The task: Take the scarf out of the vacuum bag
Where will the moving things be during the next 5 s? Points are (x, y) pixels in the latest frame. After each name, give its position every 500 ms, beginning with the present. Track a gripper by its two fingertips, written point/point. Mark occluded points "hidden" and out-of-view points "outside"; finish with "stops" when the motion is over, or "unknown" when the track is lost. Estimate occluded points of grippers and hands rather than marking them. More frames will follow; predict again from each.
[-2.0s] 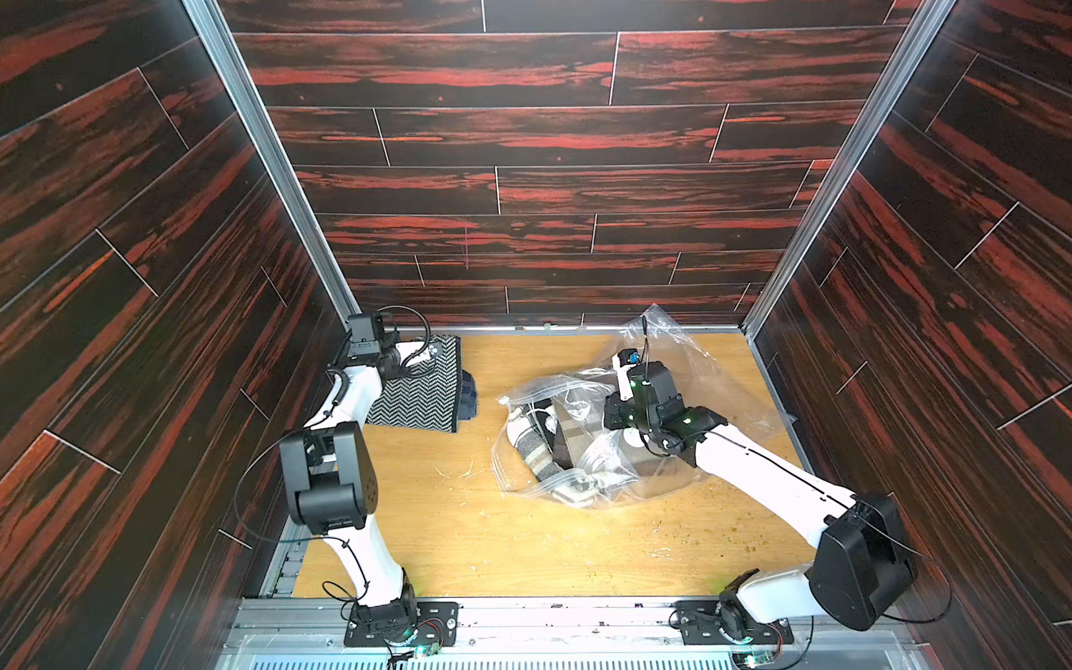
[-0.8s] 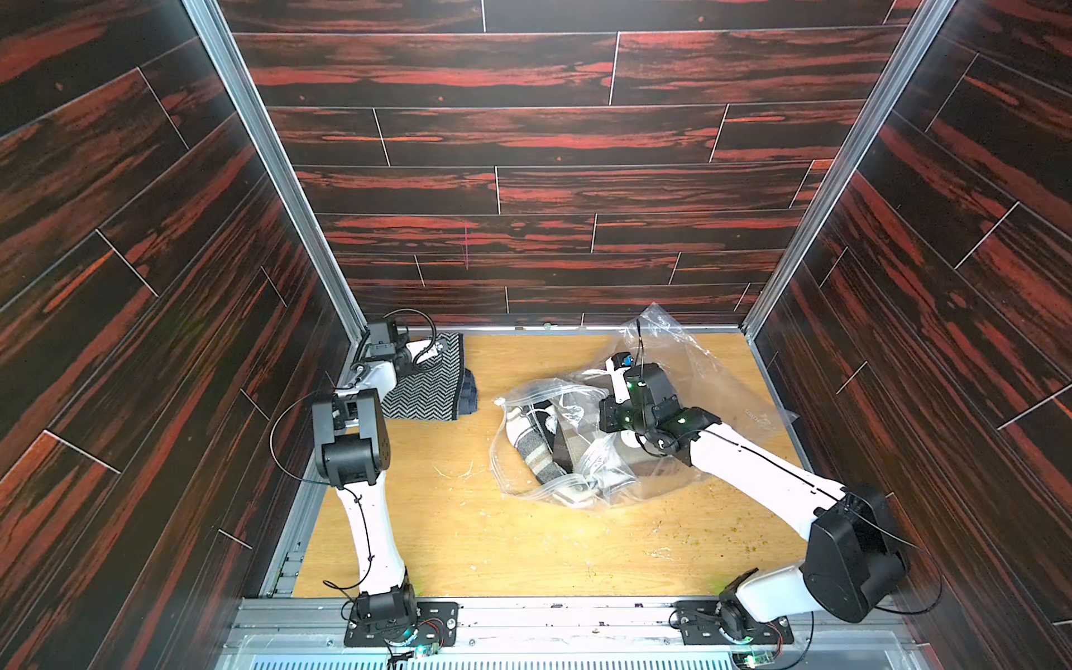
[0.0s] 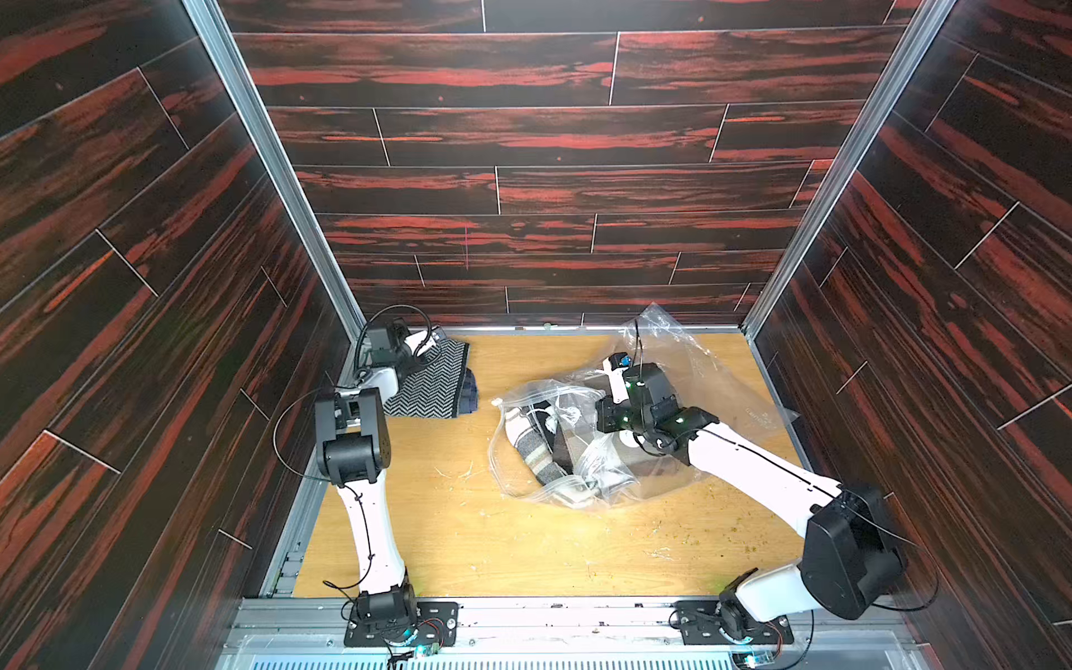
left gripper: (437, 345)/(427, 332) (433, 338)/(416, 329) (424, 336)/(408, 327) (427, 360)/(414, 347) (457, 413)/(444, 396) (505, 432)/(487, 423) (549, 443)/(535, 425) (573, 449)/(560, 428) (583, 450)/(571, 432) (587, 450)/(576, 436) (588, 449)/(580, 439)
right gripper: (598, 422)/(598, 415) (597, 423)/(597, 417) (592, 421)/(592, 414) (585, 418)/(585, 411) (577, 415)/(577, 409) (578, 415)/(578, 408) (579, 412)/(579, 406) (582, 414)/(582, 407) stops

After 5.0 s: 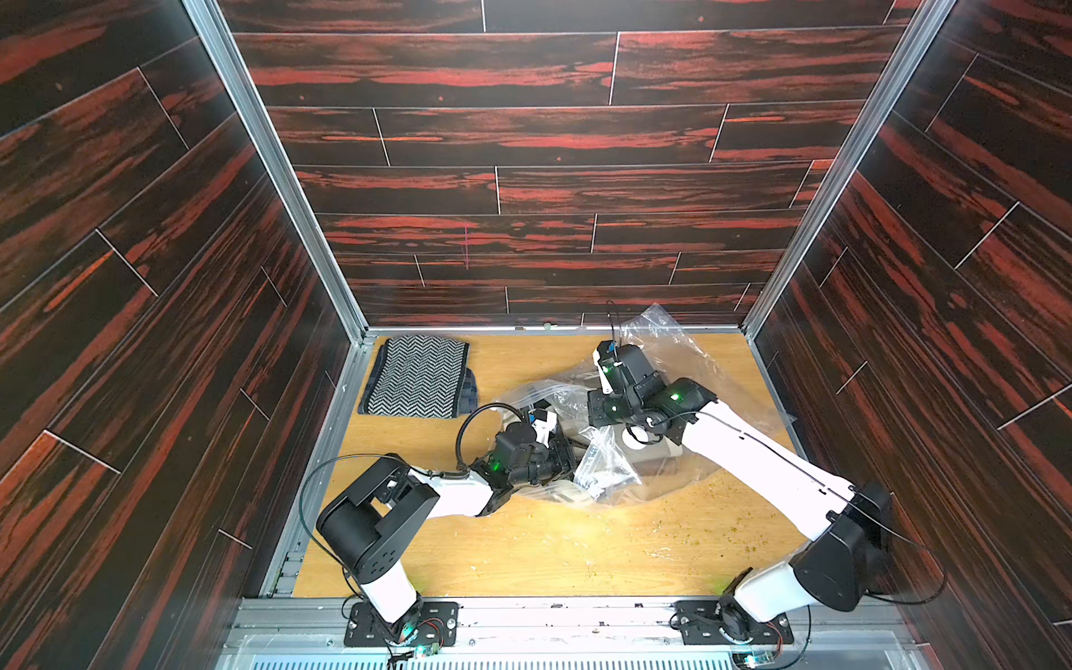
beige plaid scarf: (621, 444) (622, 443) (623, 442) (618, 440) (606, 437) (591, 439) (578, 444) (550, 449) (531, 454) (512, 458) (485, 459)
left gripper: (588, 449)/(580, 439) (588, 447)/(583, 442) (588, 447)/(583, 442) (578, 443)/(575, 438) (559, 437)/(556, 432) (544, 449)/(541, 444) (529, 467)/(526, 462) (505, 475)/(502, 470) (482, 480)/(480, 475) (469, 468)/(467, 463) (464, 441)/(460, 436)

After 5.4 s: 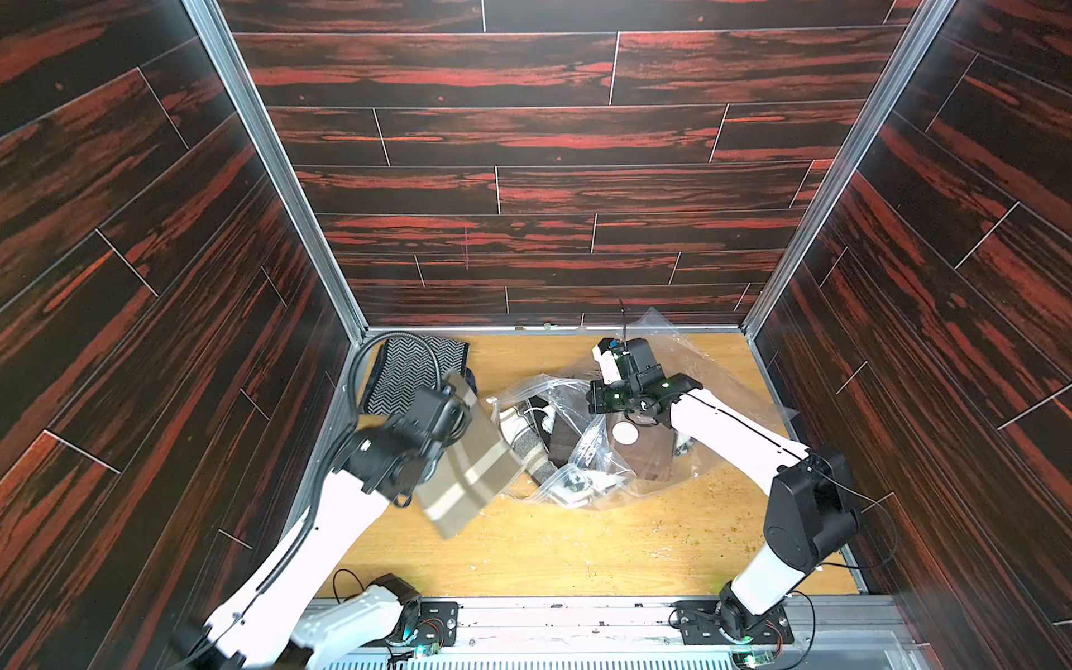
beige plaid scarf: (464, 461) (443, 446) (437, 432) (426, 408) (419, 399) (414, 386) (414, 382) (415, 375) (417, 366) (422, 363) (429, 369)
left gripper: (461, 419)/(456, 414) (432, 417)/(426, 412) (411, 403)/(404, 398) (399, 379)/(392, 374) (388, 372)/(381, 367) (379, 355)/(372, 350) (380, 352)/(373, 347) (385, 341)/(378, 336) (390, 327)/(384, 322) (396, 321)/(387, 314) (404, 329)/(389, 318)

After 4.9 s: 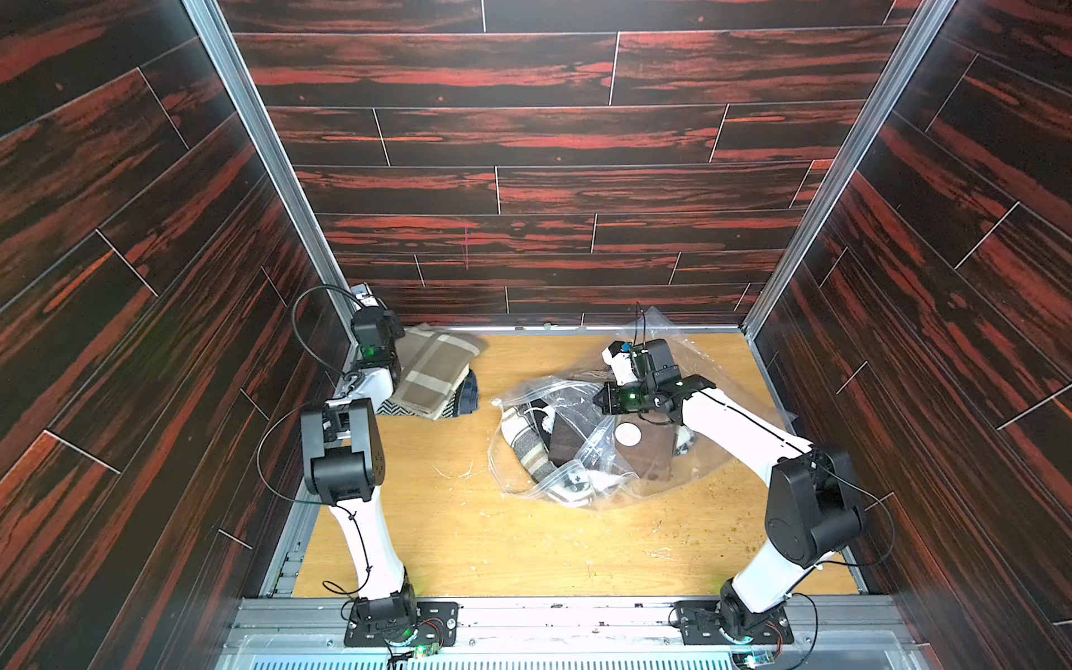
left gripper: (402, 327)/(387, 317) (410, 338)/(395, 326) (417, 349)/(404, 335) (427, 374)/(414, 357) (462, 405)/(448, 388) (504, 434)/(492, 416) (539, 460)/(530, 441) (560, 478)/(554, 459) (572, 484)/(567, 465) (582, 483)/(577, 464) (585, 476)/(580, 459)
right gripper: (596, 405)/(596, 399) (589, 408)/(589, 401) (582, 411)/(582, 404) (581, 414)/(581, 407) (582, 417)/(582, 411) (587, 420)/(587, 413) (590, 425)/(590, 419) (592, 431)/(592, 424) (592, 426)/(592, 419) (589, 410)/(589, 403) (595, 412)/(595, 406)

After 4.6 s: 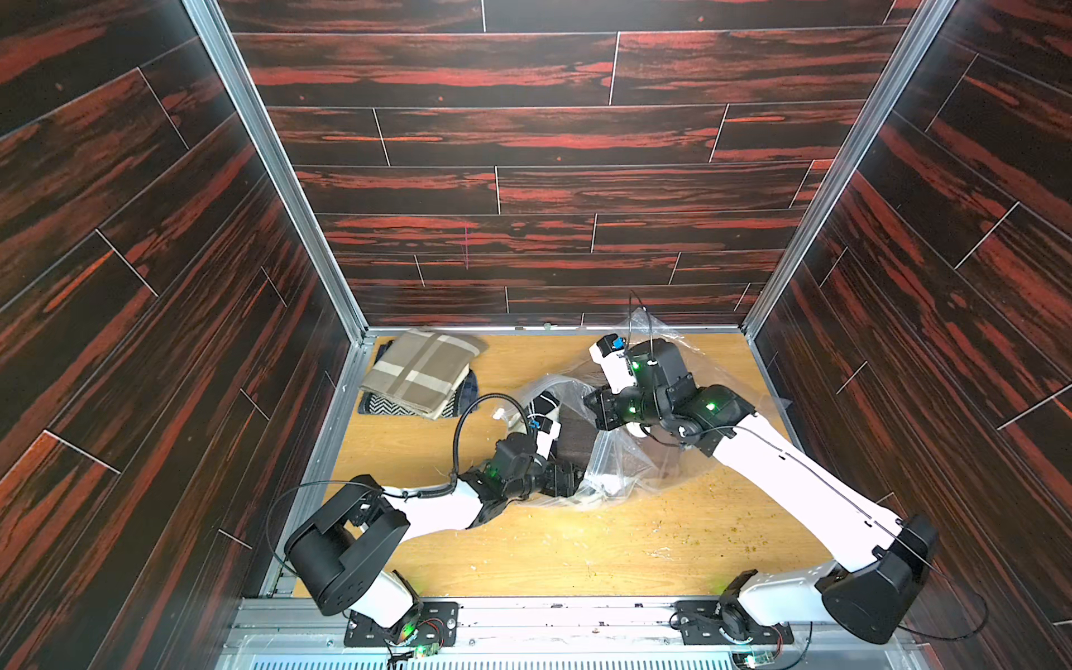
brown fringed scarf: (615, 441) (615, 441) (618, 441) (619, 441) (620, 441) (615, 441) (603, 441) (587, 443) (558, 452) (540, 460) (527, 459)
left gripper: (585, 482)/(580, 464) (585, 474)/(580, 457) (585, 462)/(580, 451) (582, 455)/(578, 448) (582, 451)/(579, 446) (579, 450)/(575, 445) (568, 453)/(565, 448) (552, 460)/(549, 455) (521, 477)/(517, 472) (502, 485)/(500, 479) (486, 462)/(483, 456)

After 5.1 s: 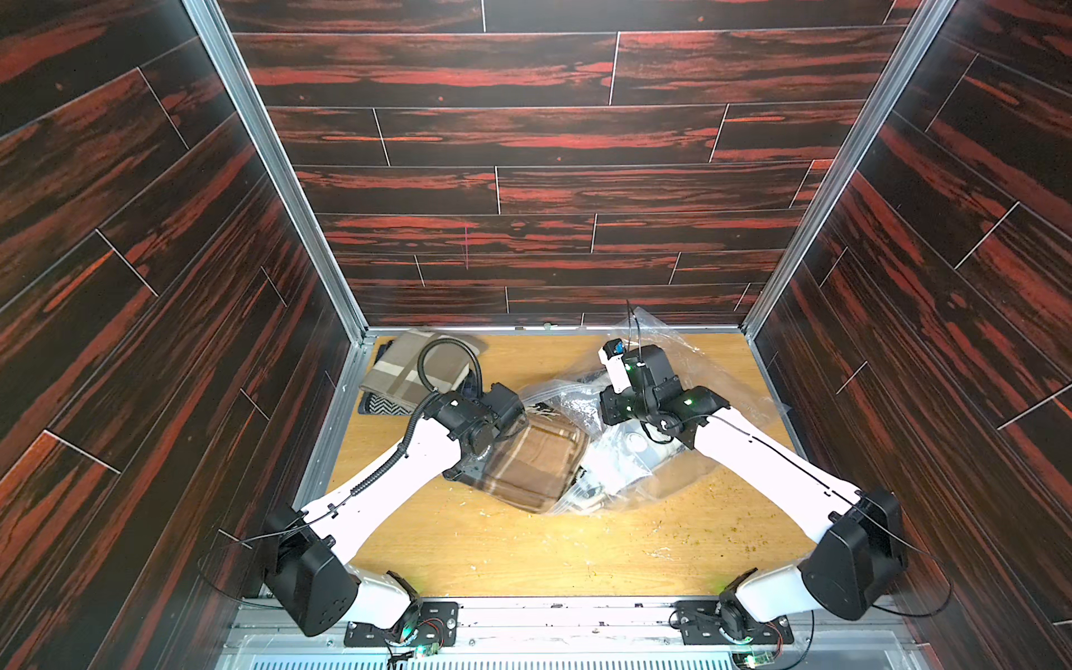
brown fringed scarf: (524, 459) (501, 476) (479, 451) (458, 425) (446, 405) (441, 388) (435, 370) stops
left gripper: (482, 457)/(479, 451) (467, 467)/(462, 461) (449, 437)/(444, 431) (431, 406)/(425, 401) (422, 379)/(416, 374) (420, 355)/(413, 350) (417, 332)/(410, 327) (419, 330)/(406, 325) (420, 328)/(402, 323) (416, 335)/(396, 328) (435, 352)/(419, 333)

